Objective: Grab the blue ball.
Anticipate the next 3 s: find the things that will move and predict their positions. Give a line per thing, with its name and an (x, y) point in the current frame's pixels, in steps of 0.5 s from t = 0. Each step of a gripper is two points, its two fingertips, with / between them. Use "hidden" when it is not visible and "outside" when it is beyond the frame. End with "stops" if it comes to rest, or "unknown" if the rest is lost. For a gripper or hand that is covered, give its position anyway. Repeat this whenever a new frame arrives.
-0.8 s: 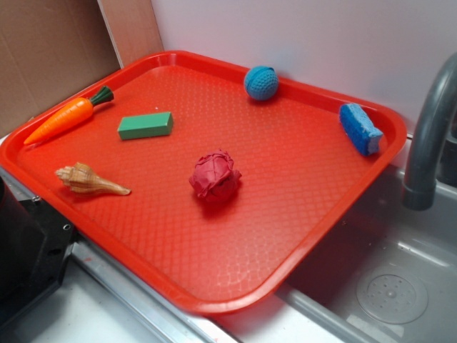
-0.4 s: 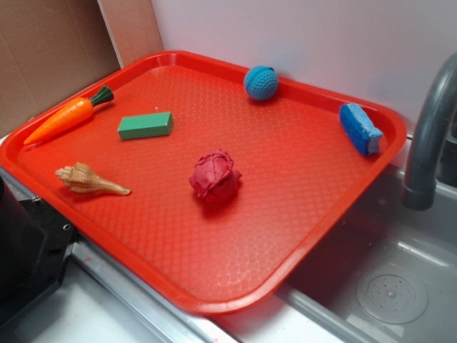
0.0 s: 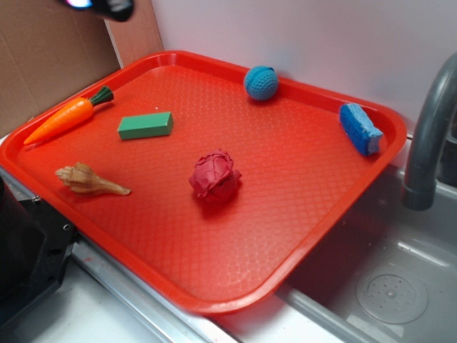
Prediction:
robot's right gripper: (93, 12)/(126, 19) (134, 20)/(166, 28) (151, 34)/(182, 44) (199, 69)/(229, 82) (227, 79)/(256, 91) (247, 95)/(268, 107) (252, 99)/(264, 107)

